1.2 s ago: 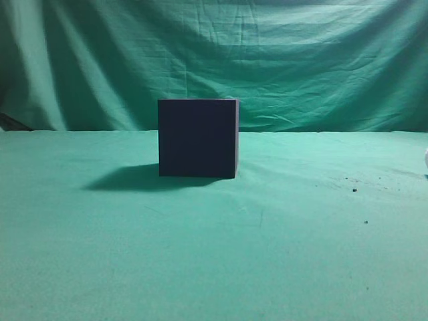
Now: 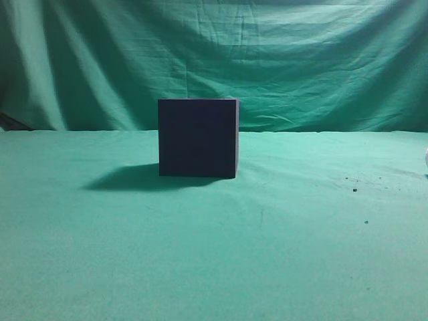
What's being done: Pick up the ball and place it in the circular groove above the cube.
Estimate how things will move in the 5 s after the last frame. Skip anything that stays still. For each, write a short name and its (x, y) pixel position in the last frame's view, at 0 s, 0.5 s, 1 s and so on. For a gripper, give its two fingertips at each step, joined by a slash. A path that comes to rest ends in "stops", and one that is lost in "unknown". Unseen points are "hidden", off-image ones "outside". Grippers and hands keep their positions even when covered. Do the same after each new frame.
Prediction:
white dimpled ball: (427, 159) (427, 159) (427, 159) (427, 159) hidden hidden (342, 54) (210, 61) (203, 96) stops
robot's right gripper: outside outside outside outside (423, 158)/outside (422, 170)/outside (313, 45)/(336, 49) (187, 75)/(209, 77) (178, 85)/(215, 86) (224, 29)/(227, 29) outside

